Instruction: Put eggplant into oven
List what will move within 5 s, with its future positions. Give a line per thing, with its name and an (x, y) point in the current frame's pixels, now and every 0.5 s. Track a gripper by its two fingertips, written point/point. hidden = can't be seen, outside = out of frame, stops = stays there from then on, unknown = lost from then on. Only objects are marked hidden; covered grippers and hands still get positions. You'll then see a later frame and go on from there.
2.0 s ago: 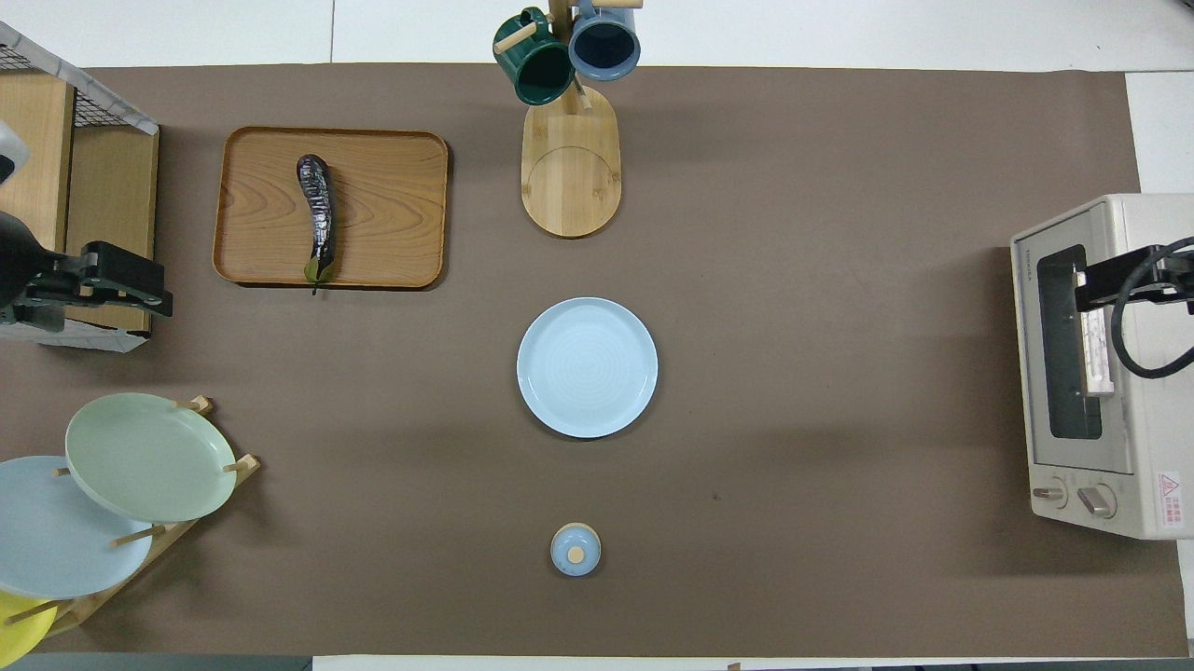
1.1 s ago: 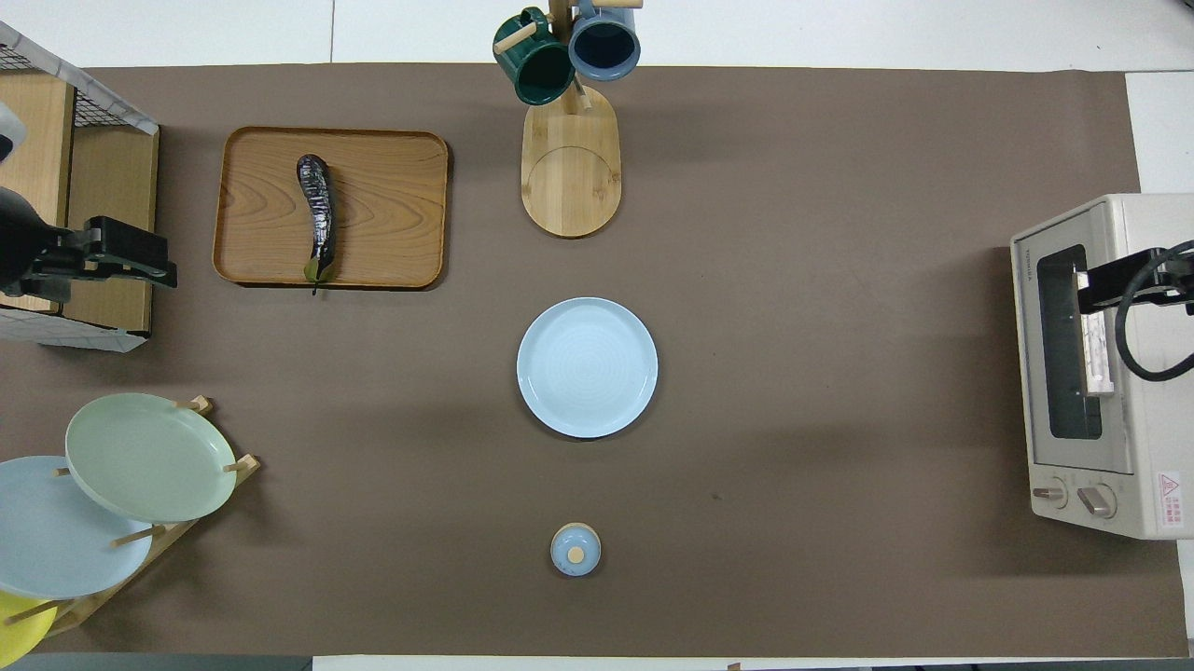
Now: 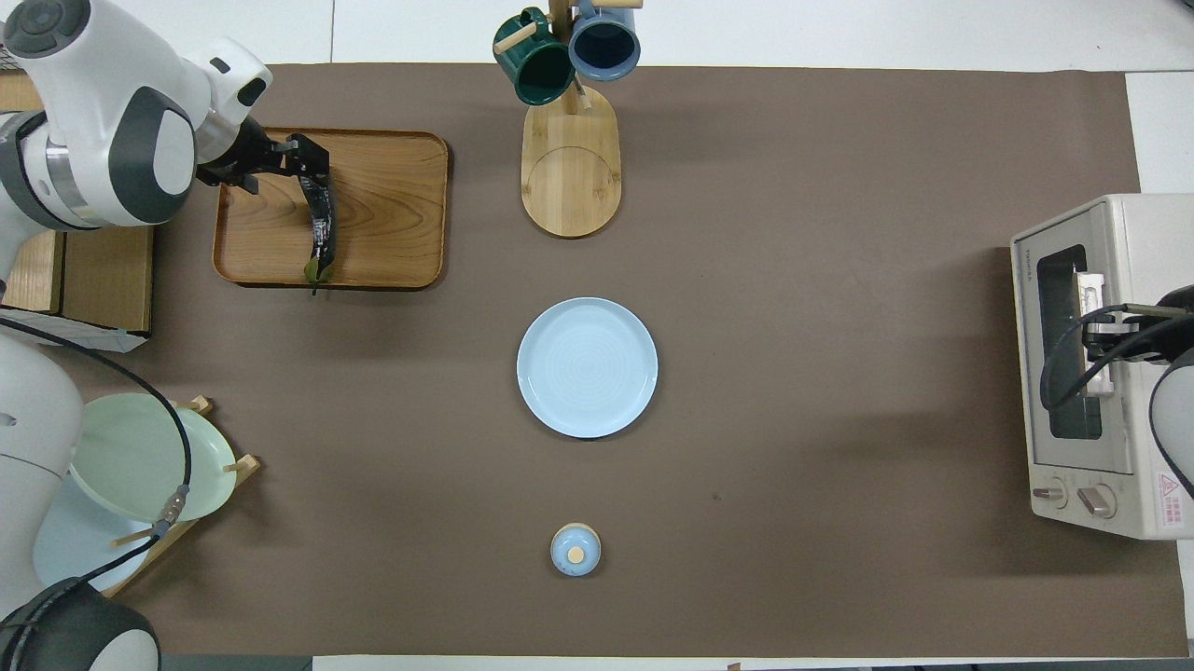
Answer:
dark purple eggplant: (319, 218) (319, 218) (318, 218) (320, 219) (330, 224) (470, 300) (550, 355) (576, 374) (576, 367) hidden hidden
oven door with glass window: (1071, 341) (1071, 341) (1067, 341) (1044, 342) (993, 343) (979, 346) (970, 349) stops
robot's left gripper: (317, 175)/(252, 183) (343, 193)/(281, 196) (339, 200)/(286, 203) (323, 201)/(302, 202) (340, 200)/(316, 204) (508, 283)/(482, 288) (576, 344)/(553, 349) (582, 343)/(560, 348) (583, 332)/(545, 341) (499, 279)/(427, 296) (337, 232)/(259, 246)
robot's right gripper: (1099, 351)/(1098, 351) (1097, 357)/(1096, 357) (1091, 356)/(1091, 356) (1014, 347)/(1014, 347) (938, 334)/(937, 334) (908, 336)/(907, 336) (890, 339)/(889, 339) (869, 320)/(860, 318) (843, 328)/(814, 323) (781, 318)/(741, 315) (565, 350)/(526, 345)

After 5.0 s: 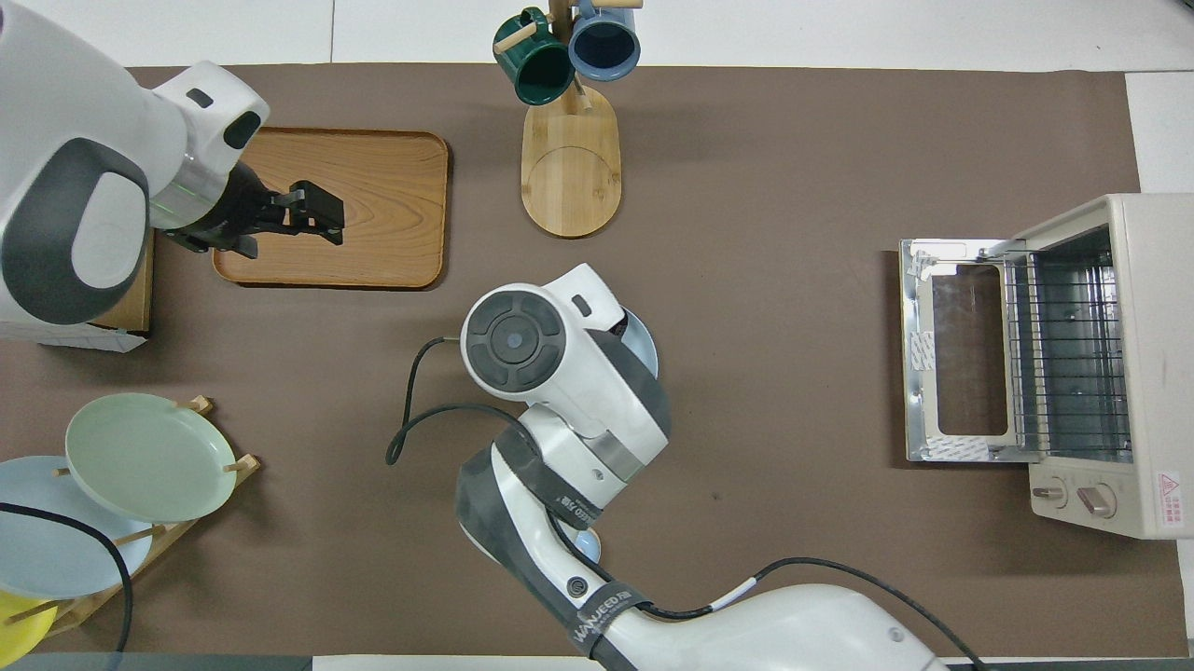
dark purple eggplant: hidden (591, 363) (591, 363) (623, 386) (683, 371) (938, 317) hidden hidden hidden hidden hidden
light blue plate: (588, 367) (588, 367) (588, 367) (617, 385) (678, 374) (931, 326) hidden (1069, 339) (1060, 343) (1065, 343) hidden
robot's left gripper: (337, 232)/(259, 246) (242, 244)/(155, 253) (208, 310)/(113, 319) (172, 344)/(71, 349) (164, 342)/(63, 344) (162, 335)/(62, 337) (160, 310)/(60, 313) stops
robot's right gripper: (565, 350)/(526, 345) (551, 365)/(512, 361) (547, 384)/(515, 382) (555, 386)/(551, 386) (647, 367)/(645, 367) (852, 316)/(851, 316) (956, 331)/(954, 331) (997, 350)/(995, 350) (1003, 350)/(997, 350) (1008, 349)/(995, 350) (959, 320)/(958, 320)

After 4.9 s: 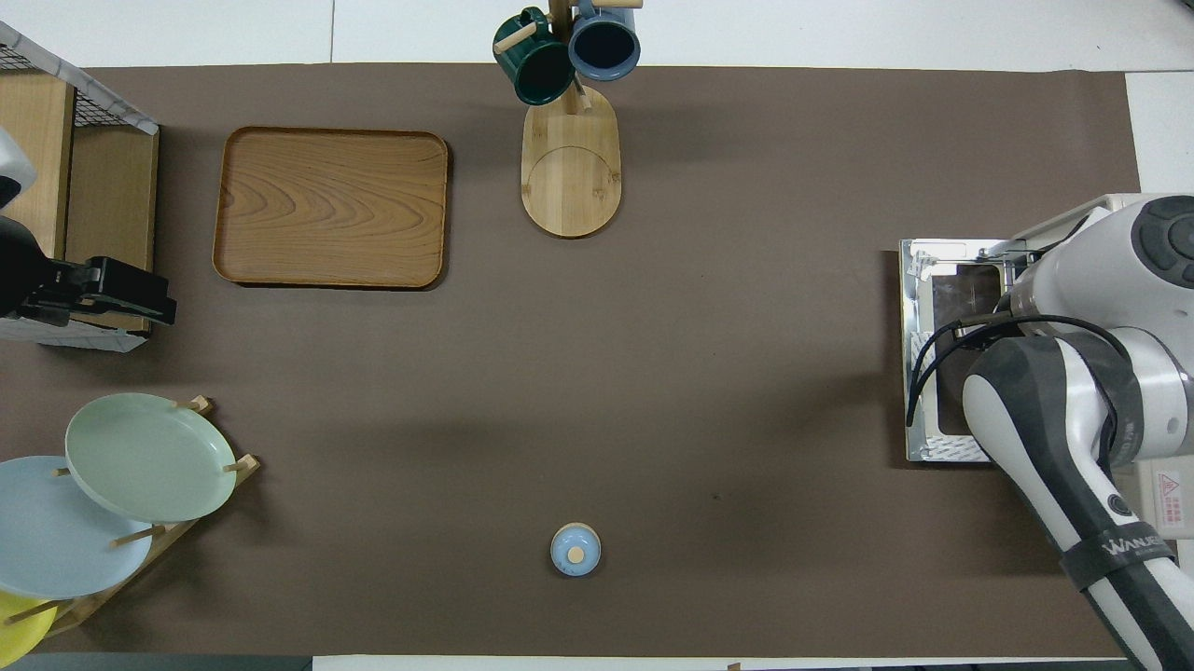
oven door with glass window: (966, 350) (966, 350) (966, 350) (971, 349) (1014, 344) (1057, 341) (1071, 341) stops
robot's right gripper: (970, 323)/(966, 324) (895, 325)/(895, 325) (891, 332)/(890, 332) (895, 334)/(894, 334) (967, 319)/(966, 320) (1087, 315)/(1086, 315) (1098, 290)/(1094, 290) (1137, 293)/(1059, 302) (1164, 298)/(1061, 310) stops

